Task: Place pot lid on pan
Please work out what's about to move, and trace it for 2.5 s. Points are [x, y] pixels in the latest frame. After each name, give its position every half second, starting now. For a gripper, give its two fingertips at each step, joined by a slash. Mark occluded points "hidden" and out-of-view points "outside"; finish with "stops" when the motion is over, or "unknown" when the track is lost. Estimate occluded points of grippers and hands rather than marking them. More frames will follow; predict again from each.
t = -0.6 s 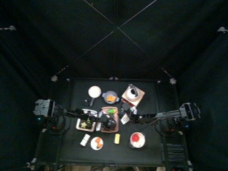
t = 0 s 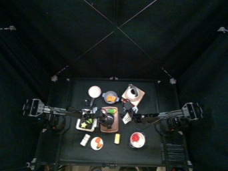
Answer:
black pot lid: [107, 120] [99, 98] [95, 94] [95, 92] stops
robot's left gripper: [108, 117]/[108, 124] [101, 97]/[103, 102] [97, 92]/[100, 97] [95, 89]/[99, 94] stops
robot's right gripper: [118, 114]/[123, 109] [119, 112]/[124, 107] [122, 112]/[126, 106] stops

